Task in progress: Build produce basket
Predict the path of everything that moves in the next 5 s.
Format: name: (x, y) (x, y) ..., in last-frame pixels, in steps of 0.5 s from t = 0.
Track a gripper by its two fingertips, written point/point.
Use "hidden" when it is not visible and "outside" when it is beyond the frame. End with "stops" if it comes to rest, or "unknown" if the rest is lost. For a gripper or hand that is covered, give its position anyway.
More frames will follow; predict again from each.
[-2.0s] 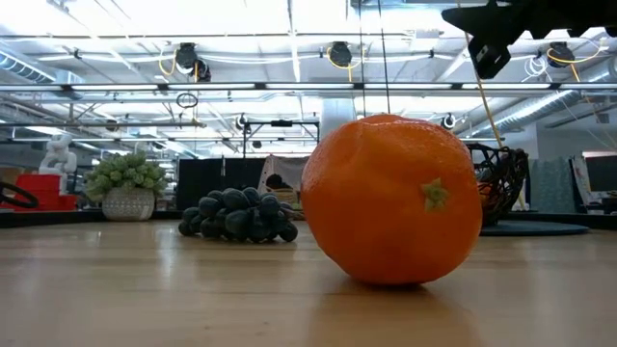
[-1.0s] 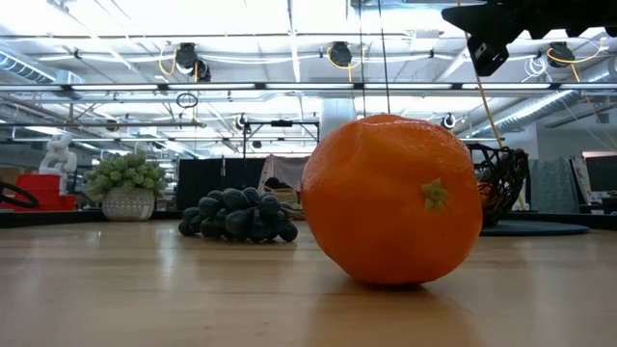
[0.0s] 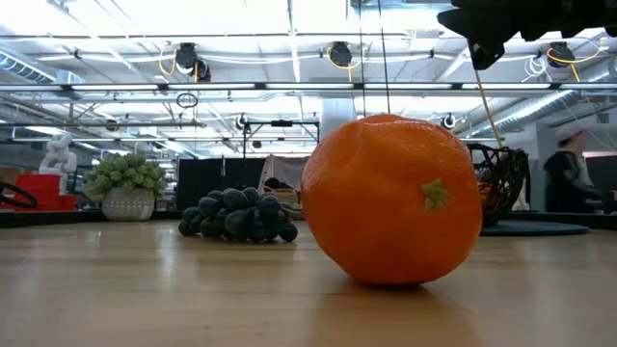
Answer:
dark green cucumber: hidden hidden hidden hidden (364, 2) (395, 6) (410, 9) (414, 17) hidden hidden hidden
robot's left gripper: outside outside outside outside outside outside outside outside (312, 8)/outside outside outside
robot's right gripper: (452, 1)/(441, 18) (452, 1)/(441, 18) outside/(440, 7) outside outside outside outside outside (393, 17)/(398, 25) (401, 76)/(407, 81) (389, 122)/(395, 126)

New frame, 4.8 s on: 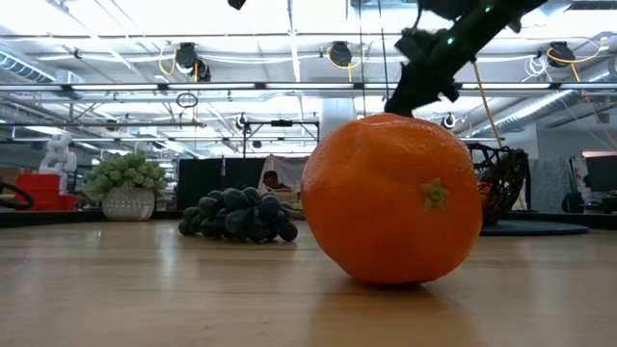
robot's left gripper: outside outside outside outside (339, 30)/outside (393, 88)/(450, 5) (380, 108)/(433, 56) (364, 151)/(404, 140) (371, 182)/(418, 193) (382, 116)/(410, 98) outside
robot's right gripper: (391, 107)/(397, 111) (387, 126)/(396, 131) (393, 48)/(400, 69) outside/(448, 3) outside outside outside outside outside outside outside

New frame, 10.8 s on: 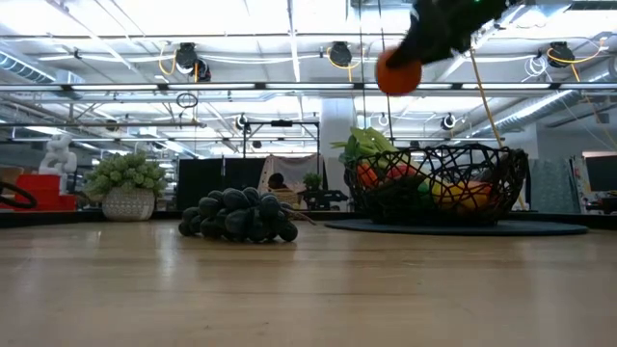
orange: (398, 71) (436, 120) (455, 146) (462, 167) stops
dark grape bunch: (239, 215) (239, 215) (239, 215) (239, 215) (239, 215) (239, 215) (239, 215) (239, 215) (238, 214) (242, 200) (266, 136)
robot's left gripper: outside (248, 9)/outside (247, 18)/outside (249, 19)/outside (255, 32)/(259, 4) (255, 34)/(262, 6) (252, 74)/(238, 56) (253, 87)/(247, 81) (263, 75)/(258, 68) stops
robot's right gripper: (389, 62)/(403, 66) (427, 122)/(440, 120) (444, 145)/(464, 137) (433, 126)/(457, 123) (416, 41)/(411, 65) (372, 90)/(367, 104) (327, 150)/(327, 157) (314, 213)/(313, 214) (311, 232)/(311, 231) (303, 199)/(303, 199) (296, 104)/(296, 104)

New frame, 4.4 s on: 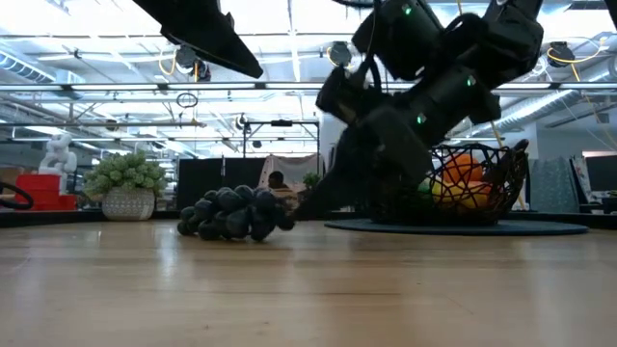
dark grape bunch: (237, 213) (261, 149) (285, 85) (330, 14) (362, 8) (381, 3) (377, 3) (372, 2) hidden hidden (381, 12)
robot's left gripper: (263, 75)/(259, 68) (263, 75)/(259, 68) (263, 75)/(259, 68) (273, 62)/(270, 52) (274, 59)/(272, 49) (275, 58)/(273, 47) (275, 58)/(273, 47) (275, 58)/(274, 47) (280, 51)/(279, 38) stops
robot's right gripper: (306, 215)/(306, 215) (297, 124)/(297, 124) (305, 31)/(304, 31) outside outside outside outside outside outside outside outside

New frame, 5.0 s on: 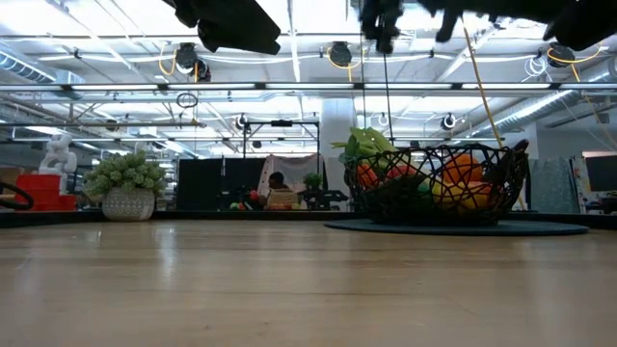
dark grape bunch: (381, 12) (405, 108) (409, 132) (415, 148) (422, 153) (430, 157) (440, 165) (449, 173) (453, 176) stops
robot's left gripper: (280, 50)/(281, 36) (280, 50)/(280, 36) (281, 50)/(281, 35) (281, 49)/(281, 35) (281, 49)/(281, 35) (280, 50)/(282, 34) (281, 49)/(281, 35) outside outside (275, 27)/(275, 27) (275, 38)/(275, 35)
robot's right gripper: outside (408, 67)/(408, 67) (414, 93)/(414, 93) (428, 110)/(428, 109) (439, 118)/(440, 118) (438, 110)/(449, 106) (427, 75)/(430, 82) (456, 31)/(448, 45) (472, 35)/(472, 35) (492, 51)/(492, 51) (502, 57)/(502, 57)

